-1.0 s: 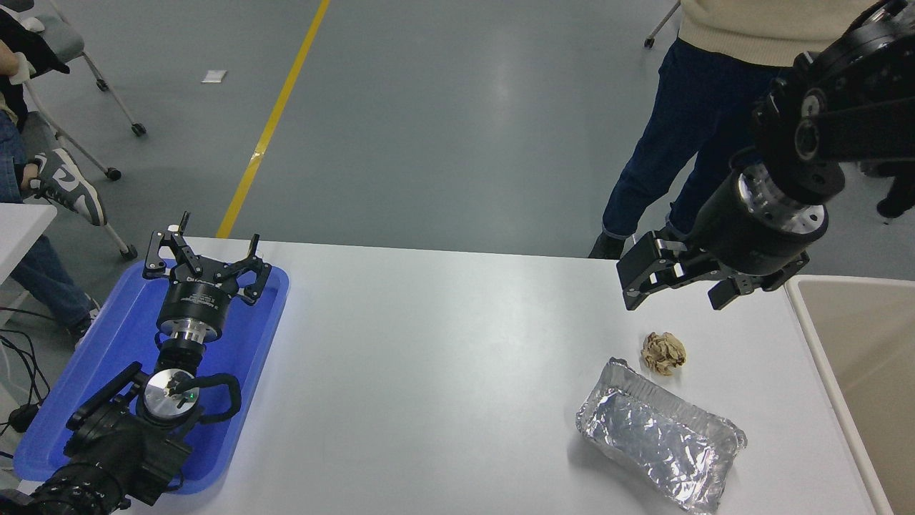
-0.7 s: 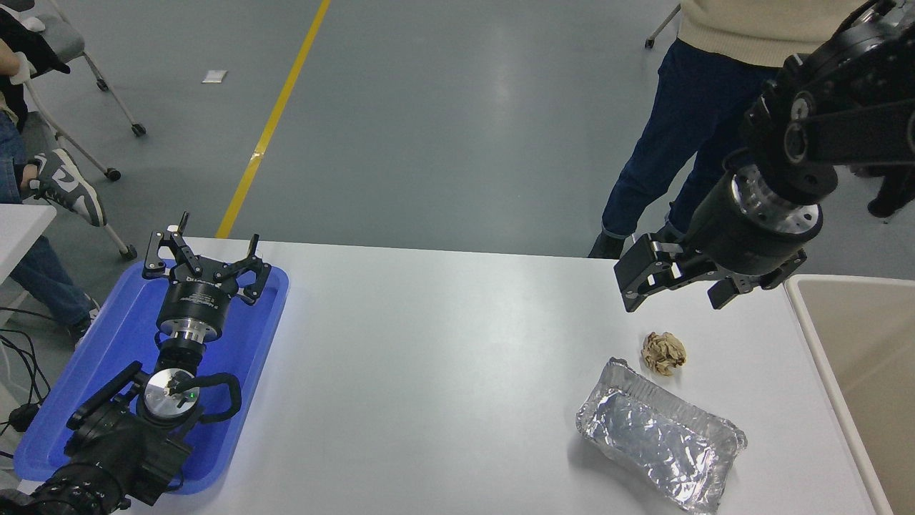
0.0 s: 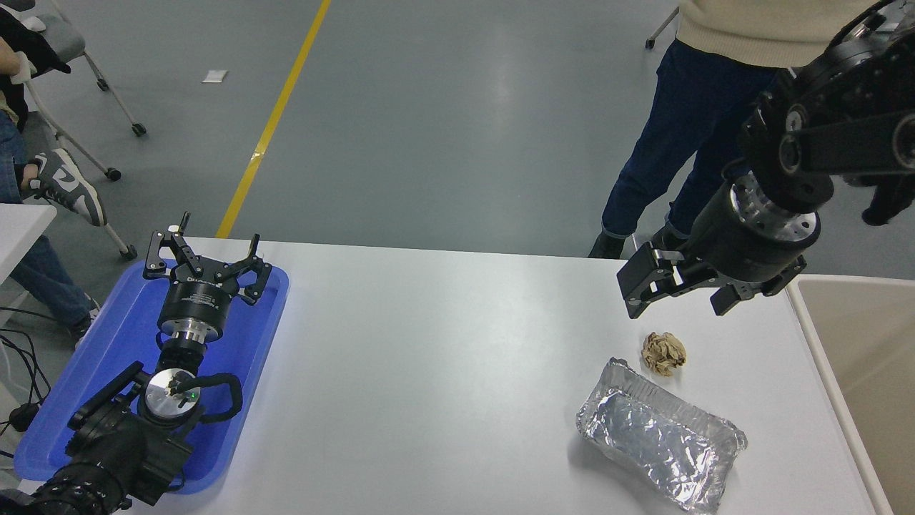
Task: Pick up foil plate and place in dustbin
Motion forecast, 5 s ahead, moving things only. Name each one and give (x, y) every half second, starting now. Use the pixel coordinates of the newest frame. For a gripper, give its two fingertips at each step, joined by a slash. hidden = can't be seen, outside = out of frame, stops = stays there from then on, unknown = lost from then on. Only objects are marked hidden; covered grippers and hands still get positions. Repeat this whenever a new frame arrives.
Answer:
foil tray: (661, 435) (661, 435) (661, 435) (661, 435) (661, 435) (660, 435) (658, 439) (681, 431) (734, 357) (759, 306) (792, 299)
right gripper: (632, 313)/(622, 280) (693, 339)/(690, 307) (748, 410)/(746, 382) (724, 433)/(723, 407) (702, 456)/(701, 433) (694, 472)/(697, 446) (705, 468)/(707, 444) (740, 448)/(737, 429) (805, 367)/(807, 334) (835, 314)/(841, 267) (854, 310)/(861, 259)

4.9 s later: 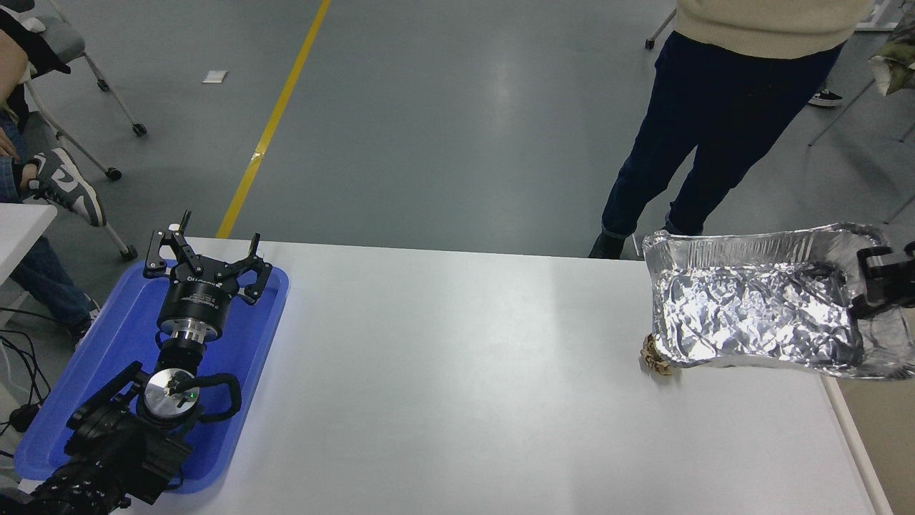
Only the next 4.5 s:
foil tray: (778, 300) (871, 291) (906, 320) (908, 335) (887, 361) (880, 359) hidden hidden hidden hidden
right gripper: (854, 310)/(861, 259) outside outside outside outside outside (908, 392)/(906, 378) (844, 321)/(846, 310) (736, 306)/(739, 290) (680, 324)/(680, 299)

